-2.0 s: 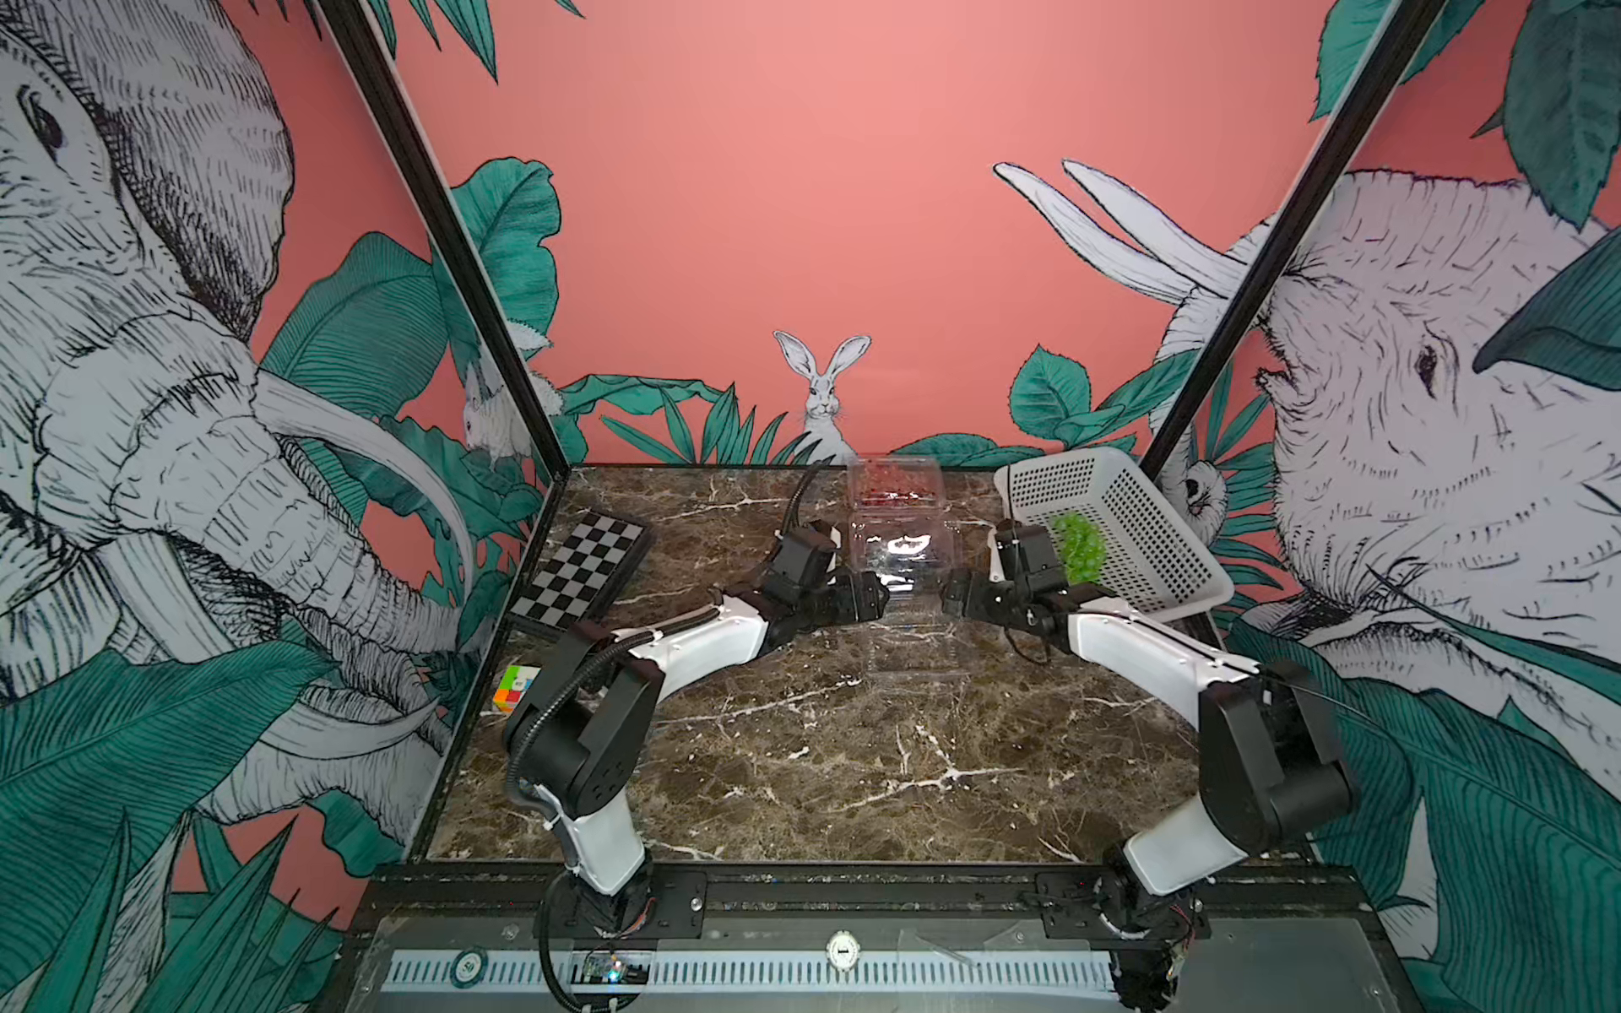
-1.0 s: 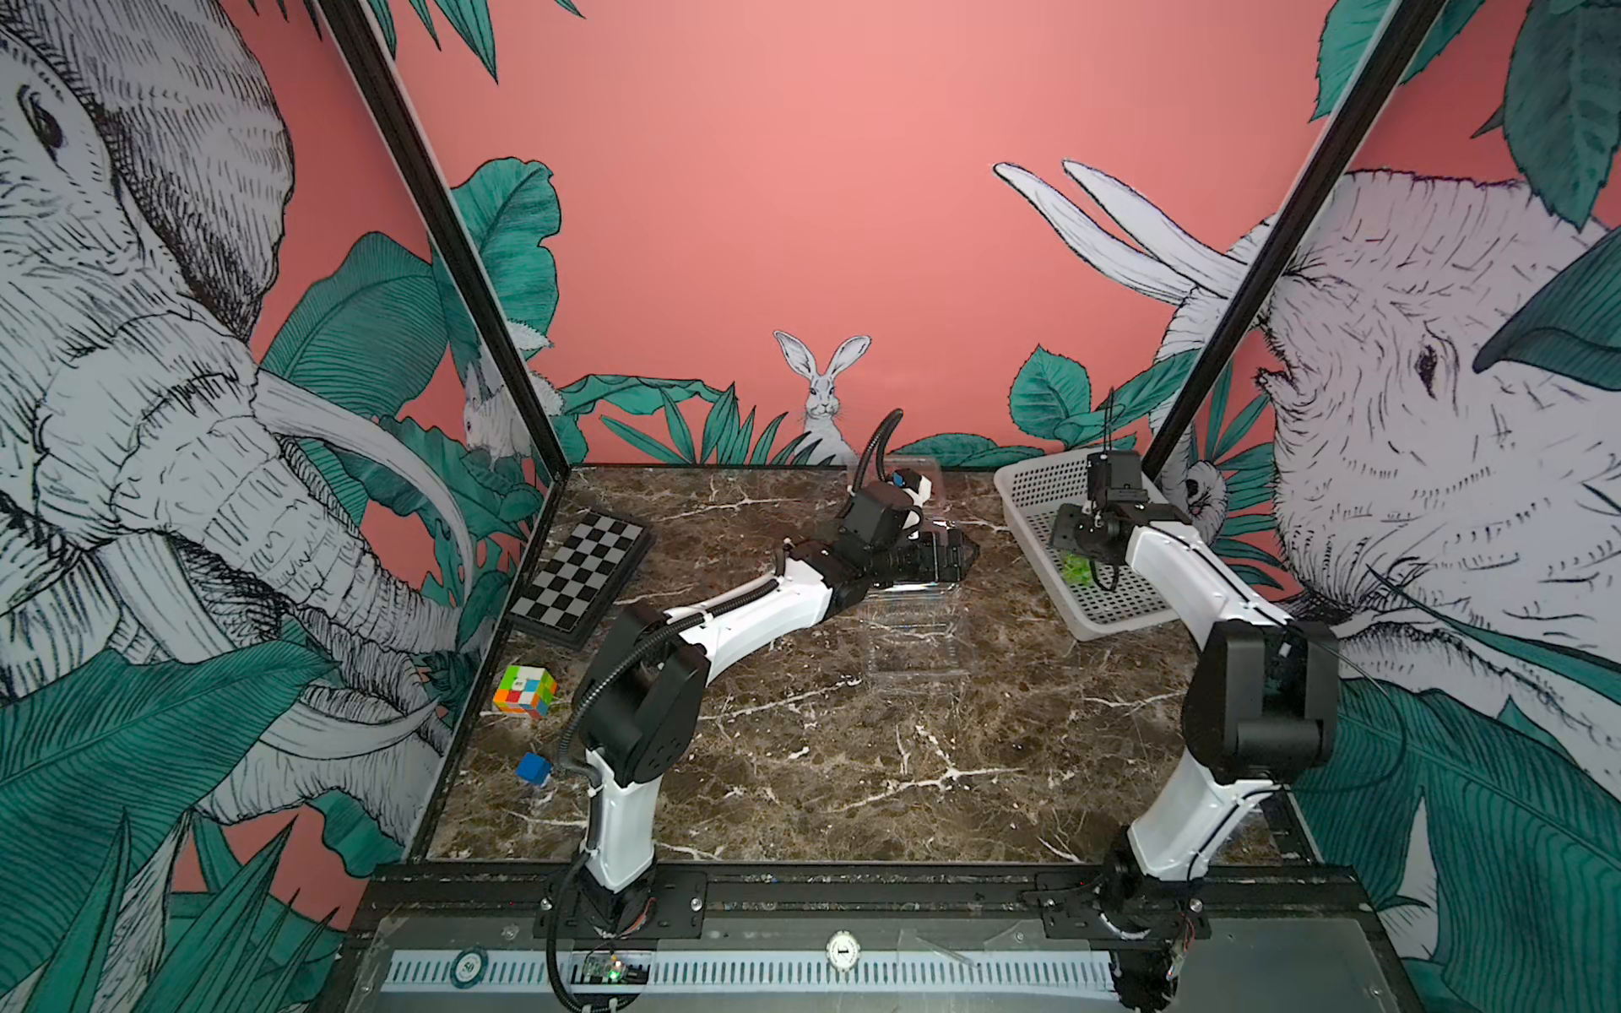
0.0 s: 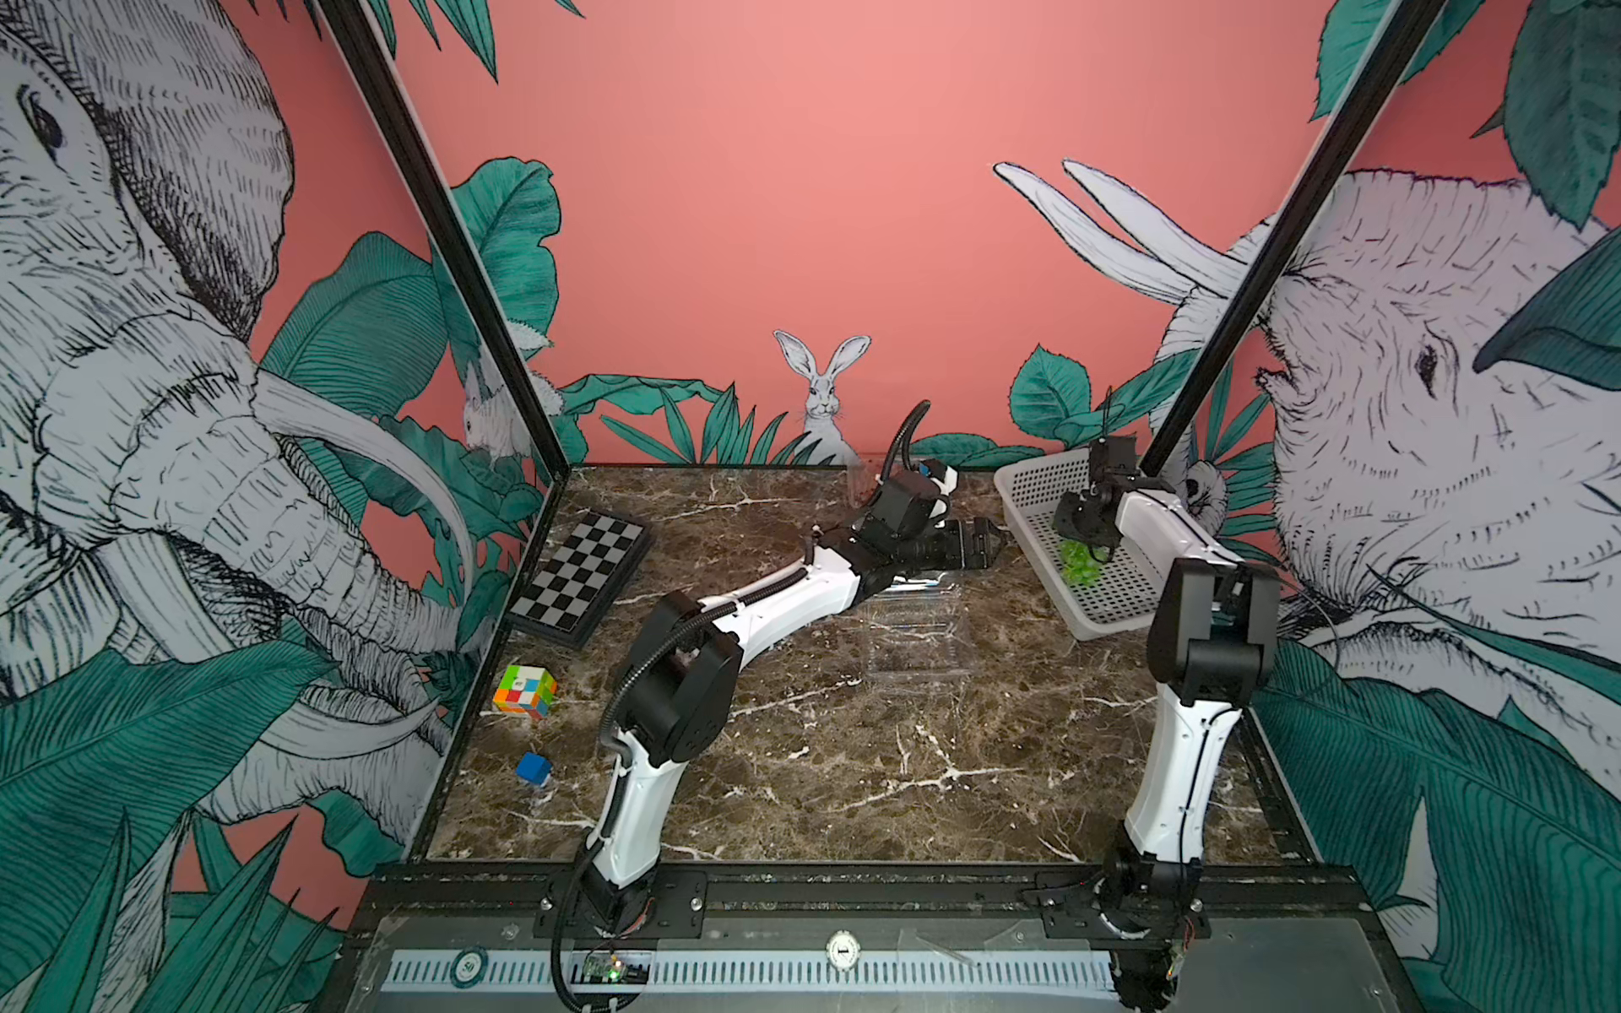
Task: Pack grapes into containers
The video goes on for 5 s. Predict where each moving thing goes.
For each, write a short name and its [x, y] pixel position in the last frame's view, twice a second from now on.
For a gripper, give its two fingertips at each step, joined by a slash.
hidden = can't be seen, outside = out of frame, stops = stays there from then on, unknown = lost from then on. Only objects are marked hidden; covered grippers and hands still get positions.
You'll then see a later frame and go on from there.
green grape bunch: [1079, 552] [1079, 552] [1074, 550] [1087, 554] [1083, 536] [1033, 551] [985, 579] [951, 603] [943, 629] [930, 646] [910, 648]
robot's left gripper: [956, 543]/[1007, 539] [959, 541]/[1010, 538] [956, 546]/[1008, 543] [947, 557]/[998, 555] [939, 550]/[992, 548] [920, 551]/[973, 551] [880, 583]/[929, 577] [855, 590]/[902, 580] [846, 597]/[891, 585] [839, 603]/[885, 591] [834, 608]/[879, 594]
robot's right gripper: [1067, 527]/[1078, 531] [1070, 539]/[1071, 539] [1088, 523]/[1088, 523] [1111, 489]/[1111, 489] [1109, 465]/[1110, 465] [1053, 463]/[1053, 463] [990, 508]/[990, 508] [958, 543]/[958, 543] [950, 562]/[950, 562] [928, 586]/[928, 586] [902, 600]/[902, 600]

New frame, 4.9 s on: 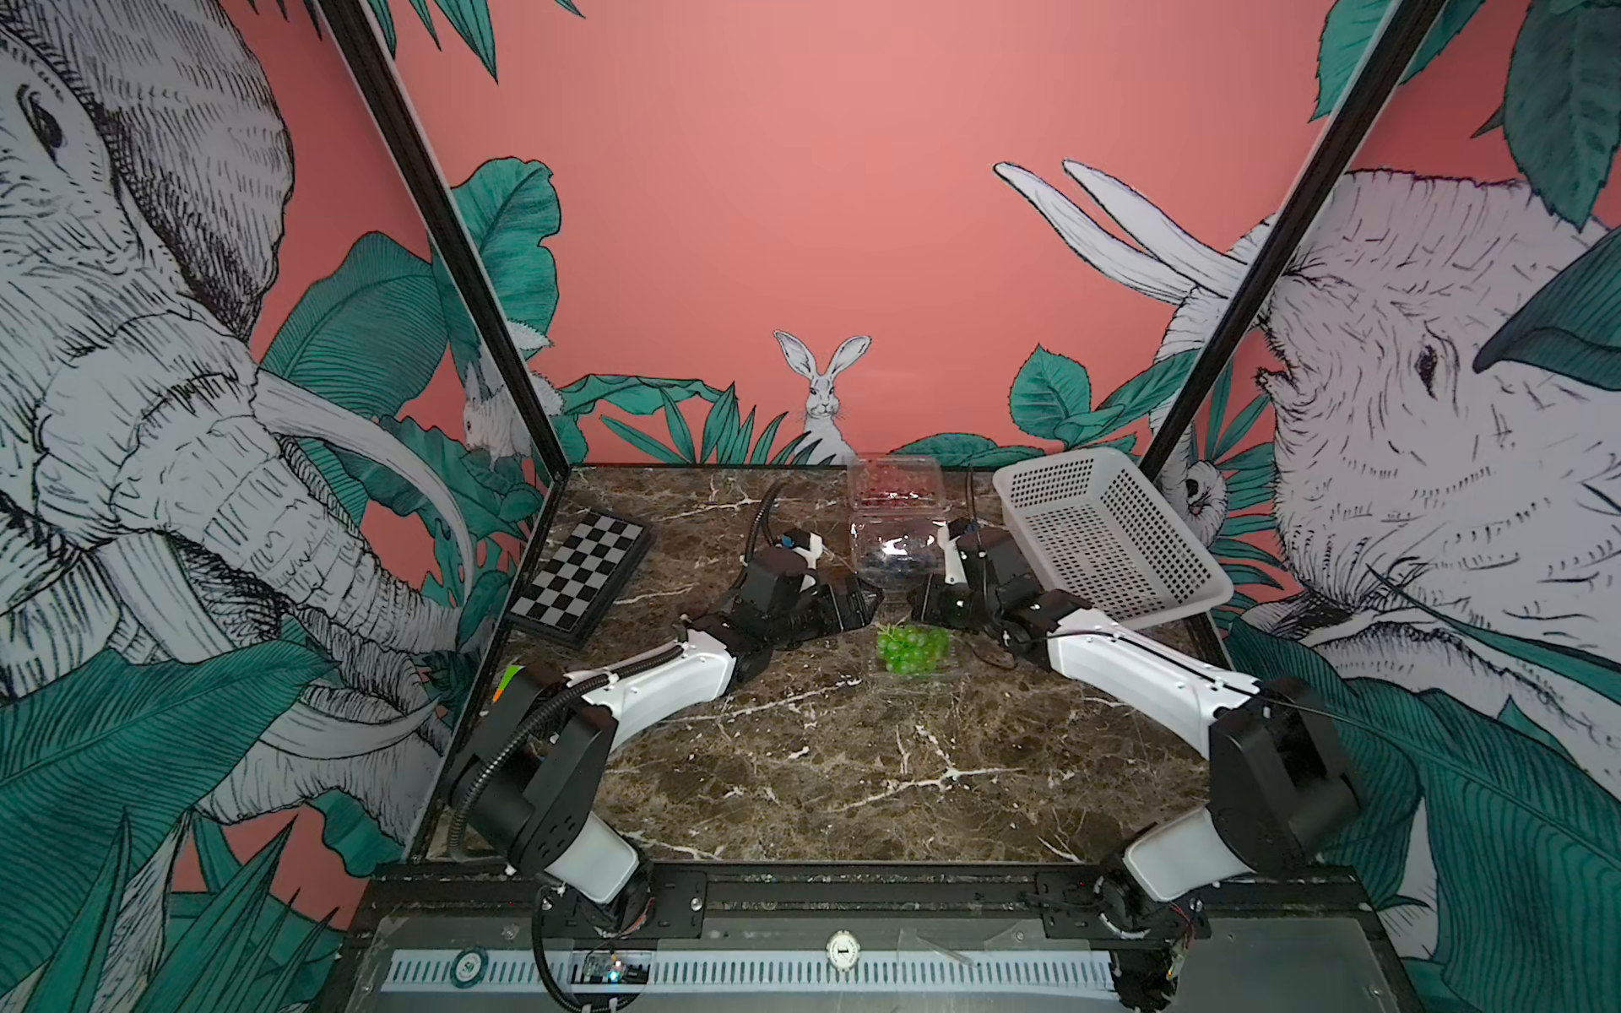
robot's left gripper: [835, 607]/[880, 593] [831, 612]/[876, 597] [832, 612]/[876, 597] [833, 614]/[877, 598] [828, 611]/[870, 594] [833, 592]/[877, 576] [841, 576]/[885, 560] [851, 566]/[894, 549] [855, 554]/[898, 541] [863, 544]/[904, 534] [878, 546]/[920, 542]
robot's right gripper: [906, 598]/[906, 598] [899, 607]/[899, 607] [908, 613]/[908, 613] [911, 617]/[911, 617] [913, 608]/[932, 610] [949, 601]/[1005, 609] [960, 641]/[987, 644] [956, 628]/[961, 628] [950, 618]/[959, 619] [945, 614]/[965, 617] [959, 585]/[996, 598]

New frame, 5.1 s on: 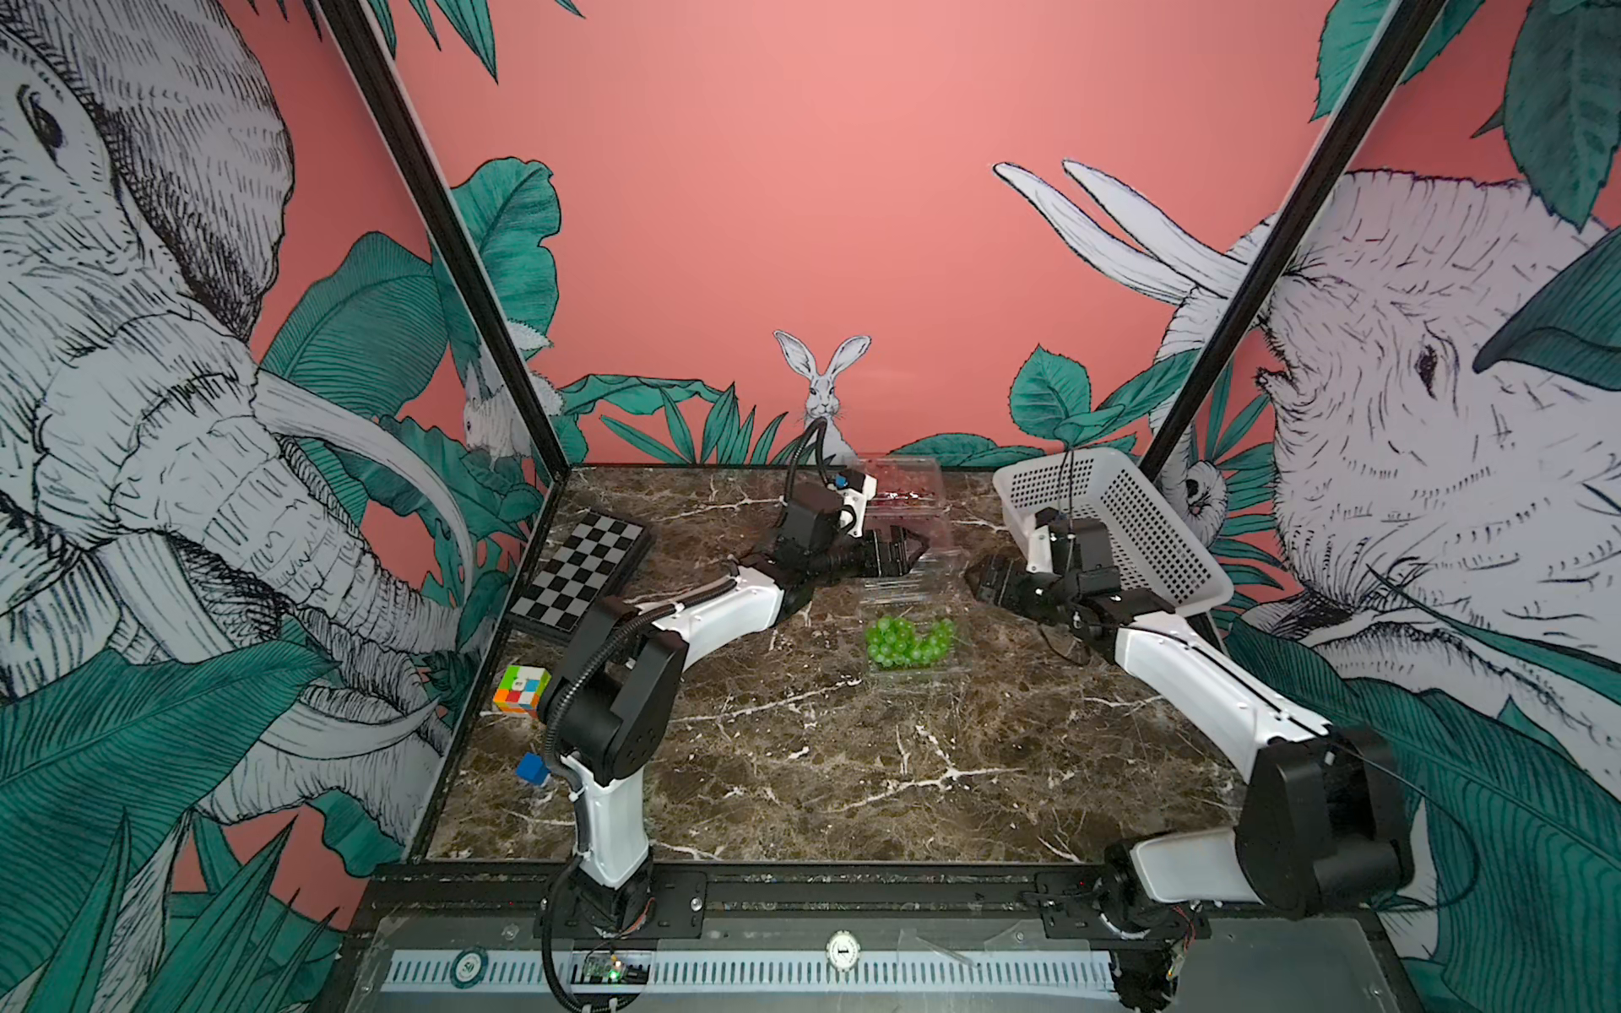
clear plastic clamshell container: [909, 603] [912, 620] [913, 629] [914, 637] stops
robot's left gripper: [885, 545]/[928, 543] [893, 575]/[938, 579] [886, 601]/[931, 602] [916, 623]/[961, 625] [913, 625]/[958, 628] stops
robot's right gripper: [967, 573]/[1008, 591] [976, 554]/[1015, 580] [952, 622]/[982, 645] [948, 628]/[973, 648] [964, 643]/[983, 663] [970, 657]/[978, 668] [969, 659]/[973, 666] [971, 664]/[977, 672] [968, 676]/[972, 682] [965, 669]/[967, 672] [964, 665]/[965, 666]

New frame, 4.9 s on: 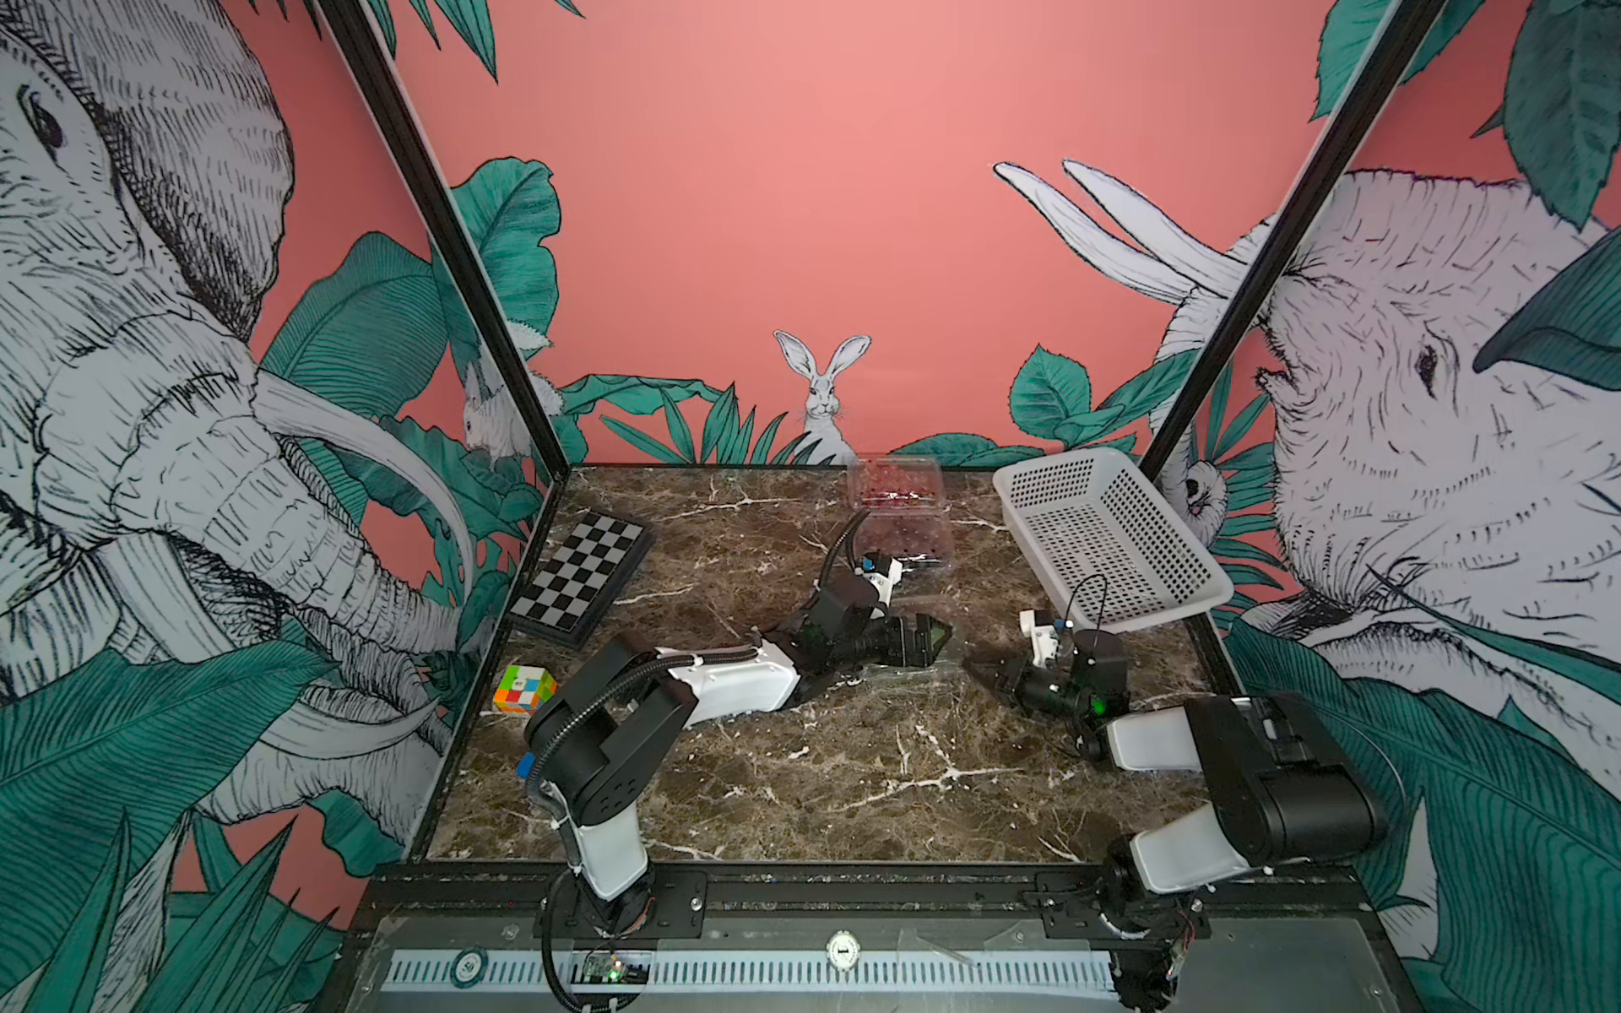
robot's left gripper: [903, 629]/[951, 631] [899, 628]/[947, 632] [819, 601]/[870, 591] [833, 637]/[875, 617] [874, 616]/[915, 597] [848, 635]/[888, 618] [852, 666]/[876, 656] [862, 668]/[874, 661] stops
robot's right gripper: [964, 666]/[965, 667] [964, 663]/[968, 670] [977, 630]/[999, 650] [950, 632]/[981, 658] [949, 629]/[980, 656] [960, 627]/[991, 656] [948, 624]/[974, 649] stops

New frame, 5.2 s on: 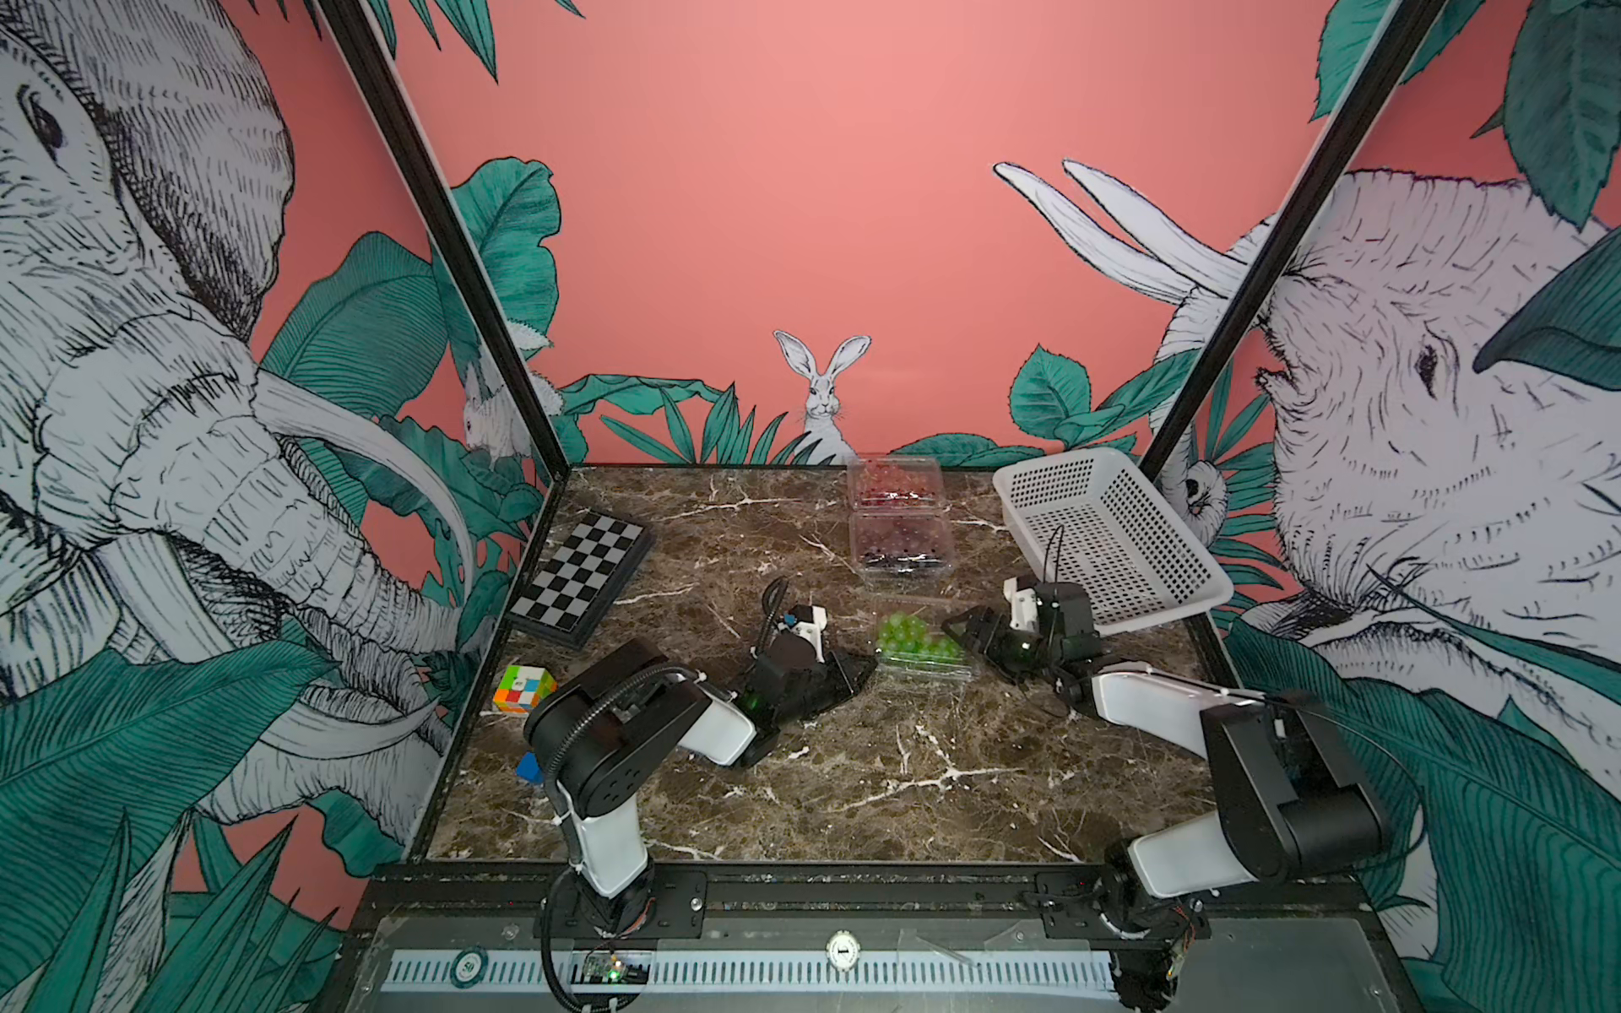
clear plastic clamshell container: [922, 646] [922, 646] [922, 646] [918, 642] [911, 631] [909, 620] stops
robot's left gripper: [873, 664]/[876, 662] [854, 678]/[882, 664] [861, 629]/[904, 614] [871, 628]/[911, 608] [862, 613]/[901, 591] [862, 611]/[900, 588] [862, 607]/[899, 584] [863, 603]/[901, 580] [843, 609]/[882, 587] [675, 554]/[737, 545] [575, 625]/[637, 608]
robot's right gripper: [943, 627]/[968, 650] [942, 632]/[969, 655] [941, 628]/[970, 650] [934, 615]/[962, 638] [927, 606]/[954, 630] [924, 595]/[950, 619] [923, 593]/[950, 618] [923, 593]/[951, 618] [938, 589]/[969, 617] [1018, 595]/[1073, 613] [1073, 629]/[1138, 639]

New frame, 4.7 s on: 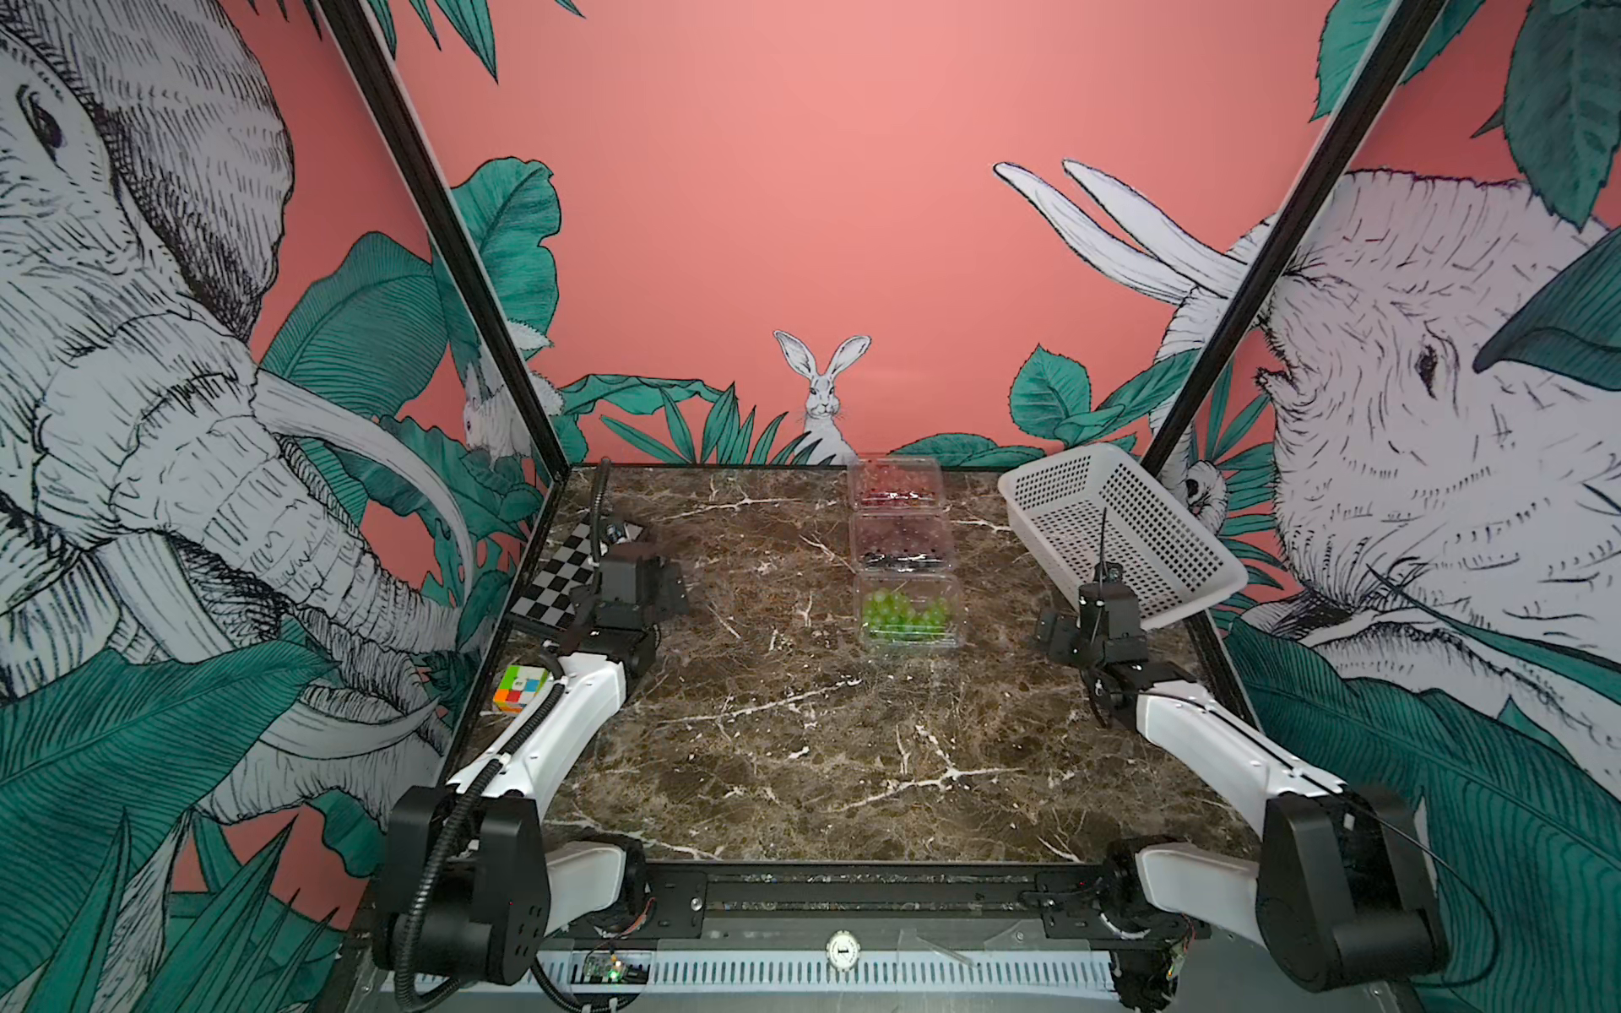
robot's left gripper: [599, 591]/[663, 575] [579, 627]/[641, 611] [592, 608]/[654, 598] [612, 603]/[673, 600] stops
robot's right gripper: [1046, 618]/[1107, 633] [1074, 627]/[1139, 638] [1075, 609]/[1141, 622] [1064, 618]/[1128, 629] [1059, 595]/[1121, 605] stops

